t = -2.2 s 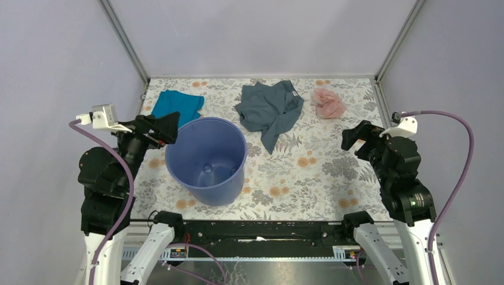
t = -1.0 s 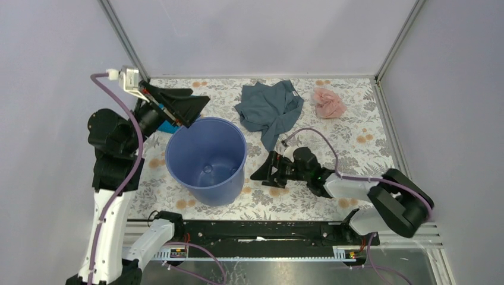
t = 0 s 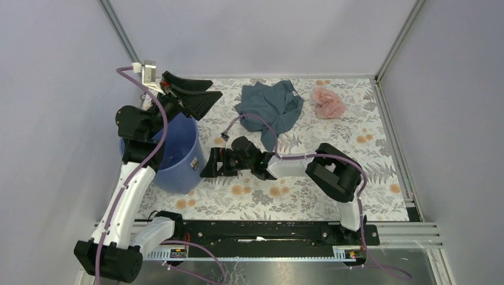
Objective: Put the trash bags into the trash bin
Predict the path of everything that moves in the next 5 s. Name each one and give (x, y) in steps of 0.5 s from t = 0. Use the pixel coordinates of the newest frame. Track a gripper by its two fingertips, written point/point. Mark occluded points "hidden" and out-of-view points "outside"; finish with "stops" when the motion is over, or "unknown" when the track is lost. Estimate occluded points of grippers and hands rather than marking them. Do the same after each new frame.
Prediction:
pink plastic trash bag: (329, 103) (329, 103) (329, 103) (321, 113) (302, 138) (289, 156) (290, 157) (288, 154) (282, 141) (278, 135) (281, 132)
robot's left gripper: (213, 81)/(221, 90) (256, 78)/(272, 86) (255, 94)/(273, 104) (265, 101)/(282, 114) (270, 107)/(286, 118) (281, 125)/(297, 138) (280, 138)/(293, 149) (283, 145)/(283, 145) (268, 131)/(268, 131) stops
robot's right gripper: (202, 174)/(216, 173) (283, 132)/(303, 136) (321, 106)/(340, 114) (323, 108)/(325, 109) (302, 150)/(303, 150) (293, 159)/(294, 159) (294, 159)/(294, 159) (294, 157)/(300, 156) (282, 170)/(298, 165) (266, 157)/(275, 157) (279, 147)/(294, 145)

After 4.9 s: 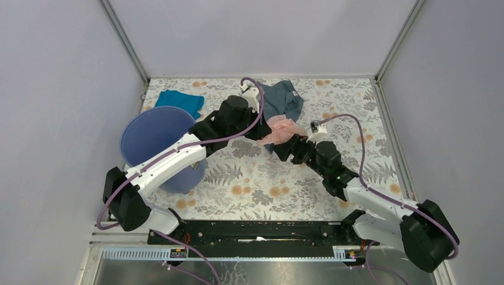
pink plastic trash bag: (281, 131) (281, 132) (282, 133) (283, 136) (284, 140) (284, 132) (289, 131) (290, 136) (284, 144) (277, 148) (284, 157)
robot's left gripper: (271, 130)/(271, 130) (269, 127)/(269, 127) (273, 129)/(273, 129) (274, 131)/(274, 131) (260, 122)/(278, 132) (275, 136)/(288, 147) (274, 136)/(290, 147) (281, 143)/(285, 146) (279, 139)/(279, 139) (279, 139)/(279, 139) (284, 147)/(285, 148)
robot's right gripper: (273, 146)/(286, 147) (289, 151)/(308, 144) (281, 152)/(300, 141) (288, 146)/(288, 146) (288, 159)/(288, 159) (288, 144)/(288, 144) (291, 147)/(292, 147) (291, 153)/(292, 153) (294, 157)/(309, 159) (290, 151)/(307, 146) (294, 139)/(294, 139)

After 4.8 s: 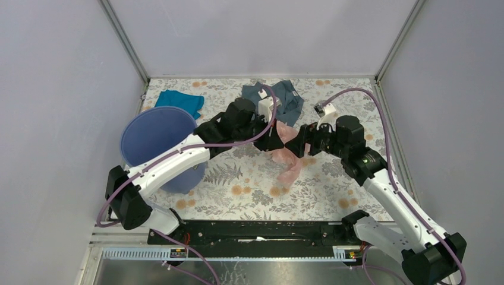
pink plastic trash bag: (285, 152) (283, 164) (281, 162) (281, 160) (288, 147) (285, 145) (289, 148) (307, 151) (316, 149) stops
robot's left gripper: (284, 146)/(284, 146) (270, 133)/(284, 141) (264, 132)/(282, 138) (255, 124)/(276, 131) (259, 129)/(280, 135) (267, 134)/(271, 135) (268, 129)/(269, 129) (271, 130)/(286, 143) (291, 154)/(302, 170) (289, 161)/(304, 174) (295, 175)/(306, 182)
robot's right gripper: (286, 144)/(300, 138) (305, 134)/(305, 134) (285, 158)/(300, 158) (275, 154)/(284, 157) (288, 141)/(288, 141) (292, 148)/(292, 148) (314, 144)/(314, 144) (313, 133)/(313, 133) (320, 128)/(320, 128) stops

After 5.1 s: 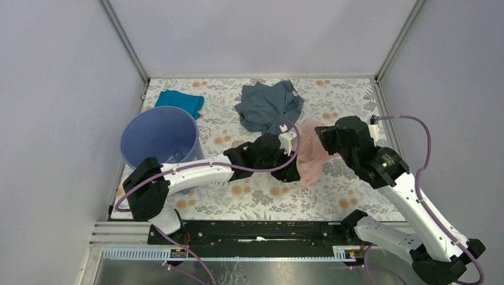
pink plastic trash bag: (314, 149) (306, 141) (284, 167) (271, 159) (266, 160) (266, 160) (264, 156) (263, 153) (265, 160) (277, 160) (279, 165)
robot's left gripper: (296, 174)/(300, 177) (293, 161)/(293, 161) (271, 183)/(271, 183) (262, 177)/(262, 177) (262, 168)/(262, 168) (264, 163)/(264, 163) (264, 162)/(264, 162) (260, 159)/(260, 159) (255, 160)/(255, 160) (247, 167)/(261, 165) (244, 139)/(266, 137)
robot's right gripper: (318, 128)/(318, 128) (319, 137)/(319, 138) (289, 157)/(290, 157) (286, 162)/(306, 159) (288, 178)/(302, 178) (272, 172)/(281, 169) (276, 170)/(283, 168) (273, 163)/(273, 163) (277, 171)/(277, 171) (292, 165)/(292, 165) (297, 175)/(297, 175)

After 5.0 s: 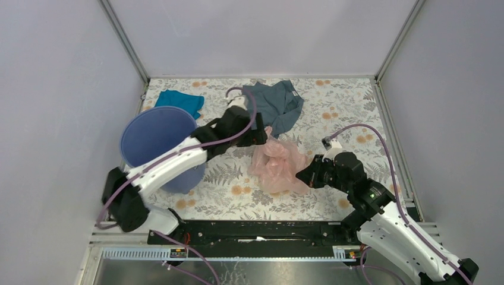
pink plastic trash bag: (279, 165) (279, 165) (281, 165) (279, 165) (276, 174) (270, 179) (272, 164) (266, 164) (268, 165) stops
robot's left gripper: (244, 139)/(266, 137) (255, 127)/(272, 127) (259, 141)/(266, 142) (258, 127)/(258, 127) (254, 159)/(254, 159) (260, 155)/(260, 155) (267, 145)/(267, 145) (258, 143)/(258, 143) (262, 146)/(262, 146) (263, 154)/(263, 154) (245, 146)/(261, 145)
robot's right gripper: (297, 175)/(297, 175) (299, 175)/(299, 175) (300, 176)/(300, 176) (312, 163)/(313, 163) (306, 153)/(327, 154) (271, 168)/(277, 167) (268, 170)/(273, 170) (268, 160)/(289, 159) (278, 165)/(293, 166) (283, 160)/(283, 160) (289, 161)/(289, 161)

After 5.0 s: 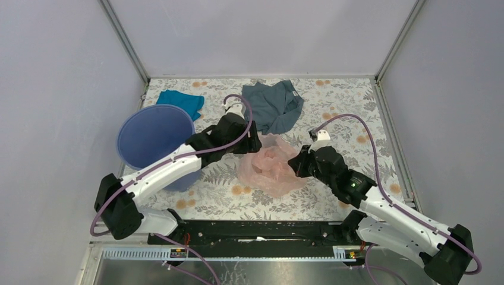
pink plastic trash bag: (272, 166) (275, 167) (308, 83) (298, 127) (293, 156) (292, 104) (288, 122) (301, 63) (287, 123) (290, 97) (278, 119)
robot's left gripper: (245, 145)/(260, 144) (255, 140)/(255, 140) (273, 81)/(273, 81) (270, 134)/(270, 134) (258, 111)/(258, 111) (265, 56)/(265, 56) (240, 136)/(240, 136) (237, 62)/(237, 62) (243, 152)/(243, 152) (226, 100)/(226, 100) (240, 117)/(240, 117)
robot's right gripper: (289, 161)/(289, 161) (298, 158)/(298, 158) (349, 66)/(349, 66) (314, 126)/(314, 126) (315, 127)/(315, 127) (339, 66)/(339, 66) (316, 151)/(316, 151) (367, 80)/(367, 80) (313, 155)/(313, 155) (339, 117)/(339, 117) (323, 128)/(323, 128)

